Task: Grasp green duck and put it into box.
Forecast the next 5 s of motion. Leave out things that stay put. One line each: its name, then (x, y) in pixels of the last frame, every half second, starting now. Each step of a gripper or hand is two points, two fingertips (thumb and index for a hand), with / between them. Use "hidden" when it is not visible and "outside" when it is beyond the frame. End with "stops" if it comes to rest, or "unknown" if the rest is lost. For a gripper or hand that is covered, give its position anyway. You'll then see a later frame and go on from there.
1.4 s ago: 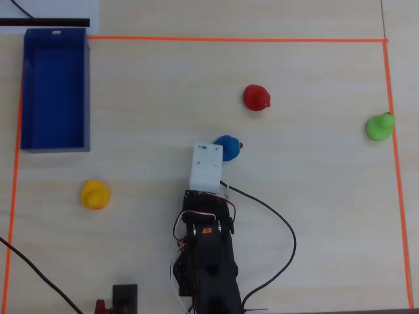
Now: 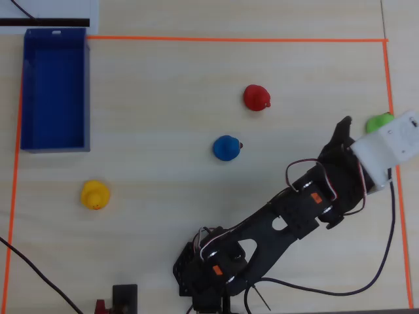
green rubber duck: (380, 127) (380, 127) (380, 127) (380, 127) (380, 127) (380, 127) (378, 125) hidden (358, 120) (221, 123) (100, 125)
human hand: outside outside outside (21, 186)/(8, 175) (28, 183)/(15, 172) (34, 180)/(21, 169) (32, 176)/(20, 165) (26, 181)/(12, 169) outside outside outside
gripper: (371, 150)/(353, 122) (413, 144)/(395, 111) outside/(406, 91) (404, 136)/(382, 110) (402, 136)/(380, 110) (390, 139)/(369, 114) (385, 134)/(371, 117) (389, 134)/(386, 129) (364, 117)/(362, 112) (217, 127)/(213, 123) (104, 137)/(98, 135)

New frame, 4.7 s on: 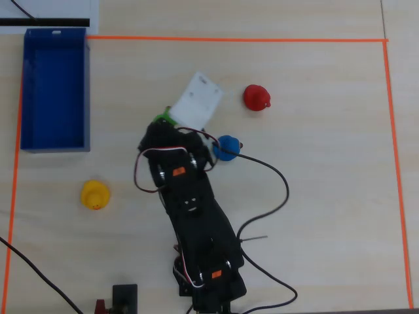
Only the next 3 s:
green rubber duck: (166, 124) (84, 112) (52, 108) (40, 124) (54, 107) (65, 99) (59, 100)
gripper: (162, 135)/(157, 132) (79, 123)/(73, 122) (55, 102)/(44, 99) (66, 109)/(50, 105) (160, 97)/(160, 97) (196, 155)/(196, 155) (200, 194)/(200, 194)

